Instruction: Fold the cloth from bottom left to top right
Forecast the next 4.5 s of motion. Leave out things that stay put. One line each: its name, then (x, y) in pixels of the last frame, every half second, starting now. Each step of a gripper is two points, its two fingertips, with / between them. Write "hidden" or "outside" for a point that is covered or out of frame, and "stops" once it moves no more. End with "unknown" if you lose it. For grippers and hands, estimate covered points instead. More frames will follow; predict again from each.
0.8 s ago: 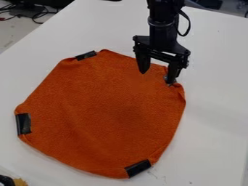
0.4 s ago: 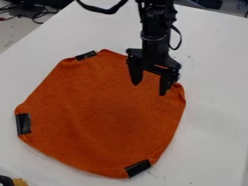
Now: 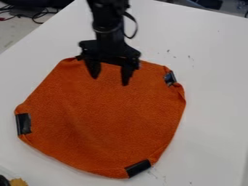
orange cloth with black tape: (103, 113) (103, 113) (103, 113) (103, 113) (103, 113) (103, 111) (104, 110) (110, 110) (120, 109) (123, 107)
black robot gripper: (95, 78)/(125, 85) (42, 88)/(71, 92) (10, 110)/(35, 113) (0, 127)/(24, 127) (4, 127)/(32, 126) (16, 121)/(29, 121) (27, 110)/(32, 111) (46, 93)/(51, 93) (92, 84)/(97, 85) (116, 81)/(125, 84)

